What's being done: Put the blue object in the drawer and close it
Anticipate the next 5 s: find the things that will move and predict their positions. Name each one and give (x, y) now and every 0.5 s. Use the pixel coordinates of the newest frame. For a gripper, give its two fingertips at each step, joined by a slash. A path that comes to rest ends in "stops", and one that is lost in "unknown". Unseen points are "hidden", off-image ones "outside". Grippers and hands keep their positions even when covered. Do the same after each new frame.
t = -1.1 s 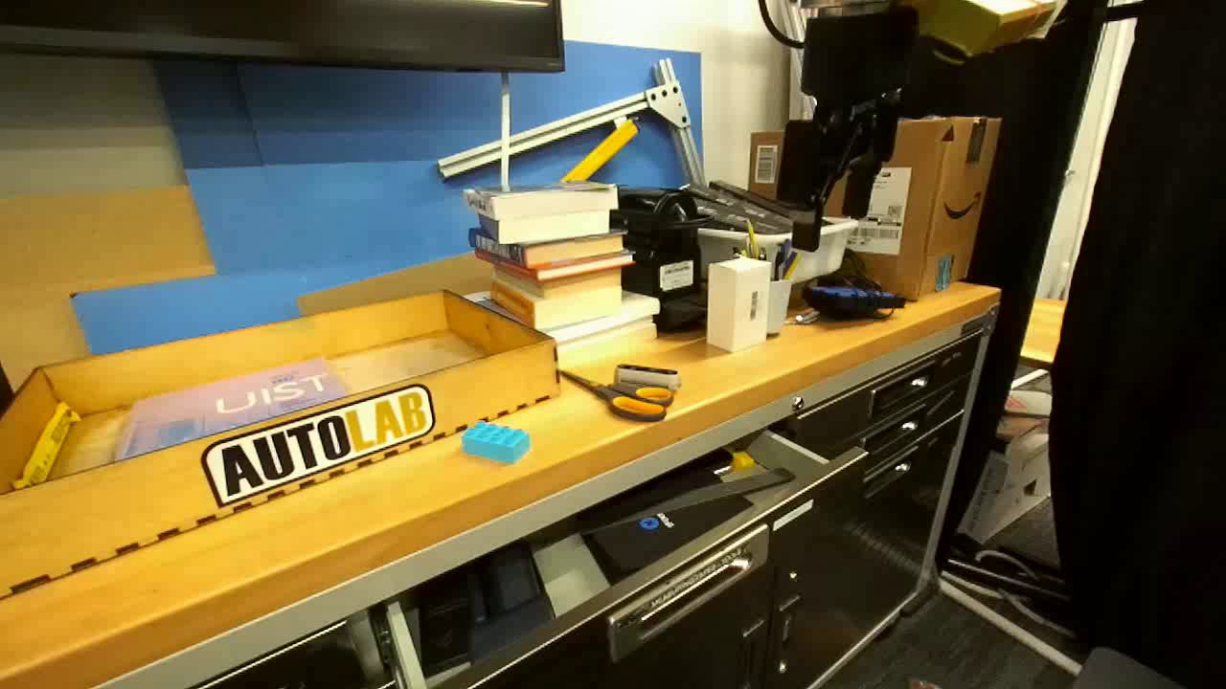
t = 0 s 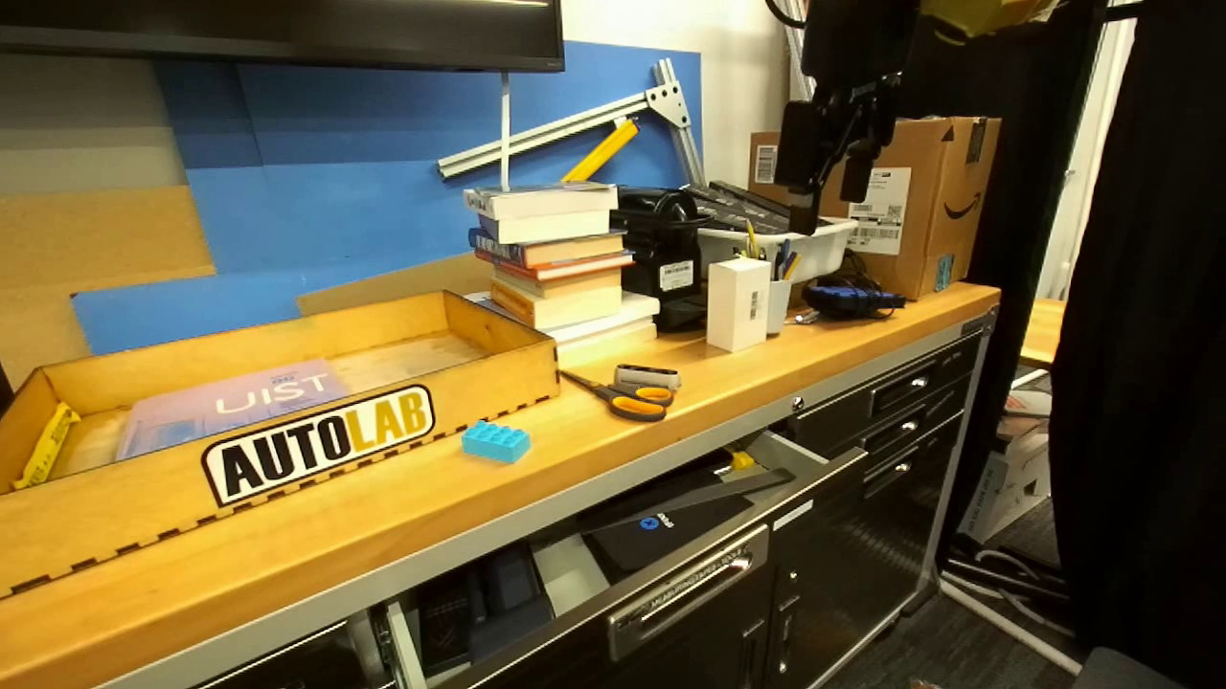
blue toy brick: (496, 442) (496, 442) (496, 442) (496, 442) (496, 442) (496, 442) (514, 434) (558, 412) (613, 400) (666, 431) (674, 455)
gripper: (851, 202)/(805, 232) (780, 214)/(743, 241) (654, 277)/(631, 299) (596, 343)/(571, 370) (556, 378)/(516, 410) (532, 408)/(488, 449) (515, 432)/(487, 462) (530, 424)/(515, 441) (623, 389)/(616, 404) (676, 432)/(670, 449) (678, 449)/(674, 466)

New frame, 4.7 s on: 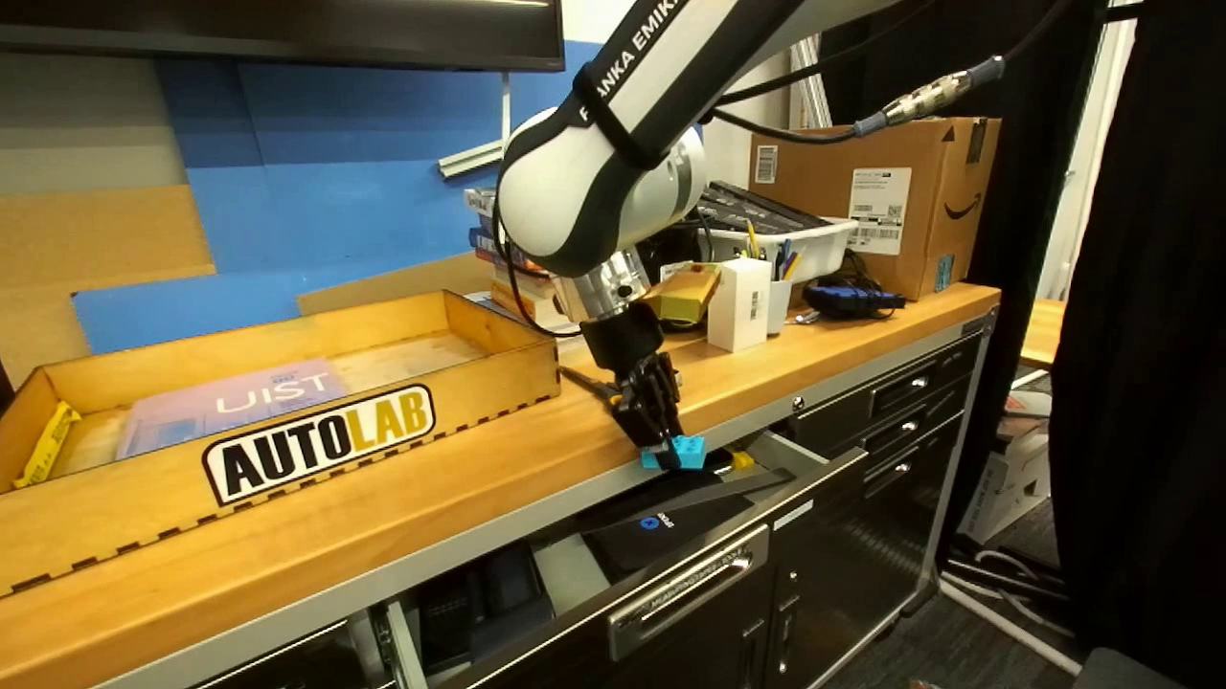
blue toy brick: (672, 454) (676, 456) (696, 477) (692, 493) (677, 501) (676, 514) (674, 524) (674, 524) (660, 511) (642, 493) hidden
black metal drawer: (617, 559) (617, 559) (617, 559) (617, 559) (617, 559) (617, 559) (617, 559) (617, 559) (602, 546) (584, 530) (577, 522)
gripper: (679, 450)/(673, 467) (677, 450)/(673, 466) (708, 473)/(704, 491) (699, 498)/(682, 513) (684, 491)/(659, 501) (693, 487)/(647, 503) (741, 456)/(683, 489) (795, 505)/(750, 542) (800, 544)/(748, 577) (769, 512)/(701, 531) (767, 504)/(694, 519)

